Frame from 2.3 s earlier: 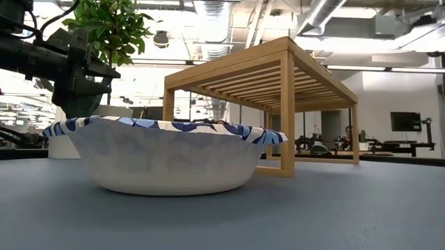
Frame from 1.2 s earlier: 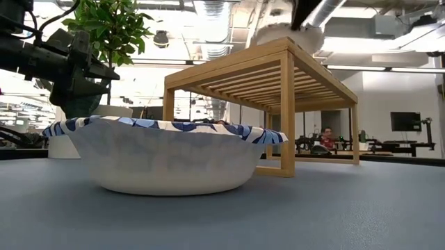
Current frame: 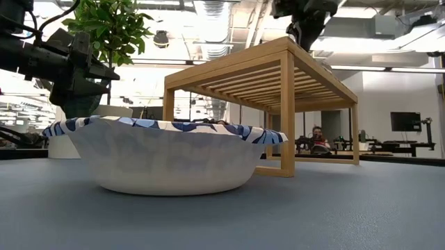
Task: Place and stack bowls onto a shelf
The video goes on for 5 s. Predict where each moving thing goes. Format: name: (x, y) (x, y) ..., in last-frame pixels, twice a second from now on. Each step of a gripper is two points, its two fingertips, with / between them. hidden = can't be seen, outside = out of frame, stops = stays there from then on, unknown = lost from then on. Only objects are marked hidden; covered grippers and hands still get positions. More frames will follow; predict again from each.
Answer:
blue-patterned white paper bowl: (165, 156) (165, 156) (165, 156) (165, 156) (166, 153) (166, 138) (167, 124) (155, 146) (147, 159) stops
right gripper: (298, 53)/(306, 53) (277, 24)/(281, 24) (272, 61)/(296, 61) (268, 97)/(311, 99) (264, 131)/(320, 134) (264, 152)/(309, 156) (264, 173)/(298, 178) (256, 141)/(278, 143) (254, 121)/(269, 122) (261, 119)/(277, 121) (268, 118)/(286, 119)

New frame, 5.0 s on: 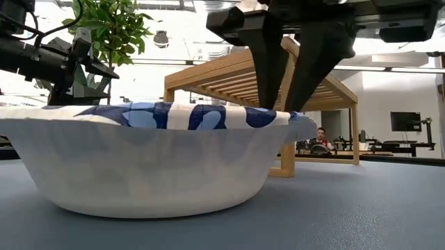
blue-patterned white paper bowl: (147, 159) (138, 159) (73, 158) (73, 158) (56, 136) (33, 158) (66, 92) (155, 60) (245, 28) (289, 38) (303, 66)
left gripper: (120, 77)/(110, 97) (120, 77)/(110, 97) (120, 78)/(110, 97) (120, 78)/(110, 97) (119, 78)/(109, 97) (119, 78)/(109, 97) (119, 78)/(109, 97) (120, 76)/(112, 95) (121, 74)/(114, 94) (122, 68)/(117, 92) (122, 69)/(117, 92)
right gripper: (268, 118)/(286, 119) (293, 140)/(317, 152) (234, 119)/(264, 126) (221, 118)/(250, 127) (204, 136)/(231, 145) (183, 130)/(209, 140) (193, 133)/(194, 142) (233, 82)/(236, 88) (274, 30)/(278, 34) (300, 32)/(304, 34) (308, 55)/(312, 57)

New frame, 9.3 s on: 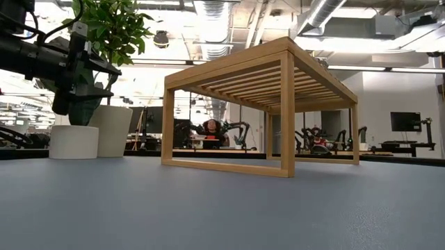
blue ribbed bowl: hidden hidden hidden hidden hidden hidden hidden hidden hidden (426, 3) (352, 2)

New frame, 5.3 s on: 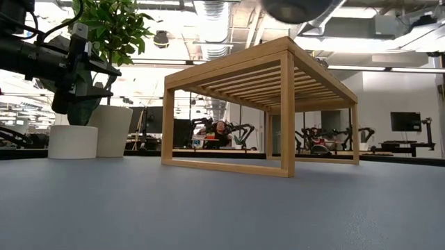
blue ribbed bowl: (297, 1) (273, 23) (254, 34) (252, 37) stops
right gripper: outside outside (257, 37)/(264, 39) (254, 39)/(264, 41) (260, 32)/(271, 32) (273, 21)/(282, 18) outside outside outside outside outside

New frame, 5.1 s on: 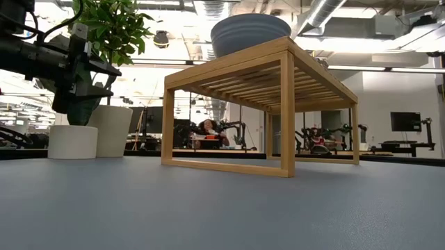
dark green bowl: hidden hidden hidden hidden hidden hidden hidden (438, 87) (428, 50) hidden hidden
red bowl: hidden hidden hidden hidden hidden hidden hidden (440, 110) (441, 117) (441, 122) (441, 122)
pink ribbed bowl: hidden hidden hidden hidden hidden hidden hidden (442, 128) (442, 135) (442, 140) (442, 140)

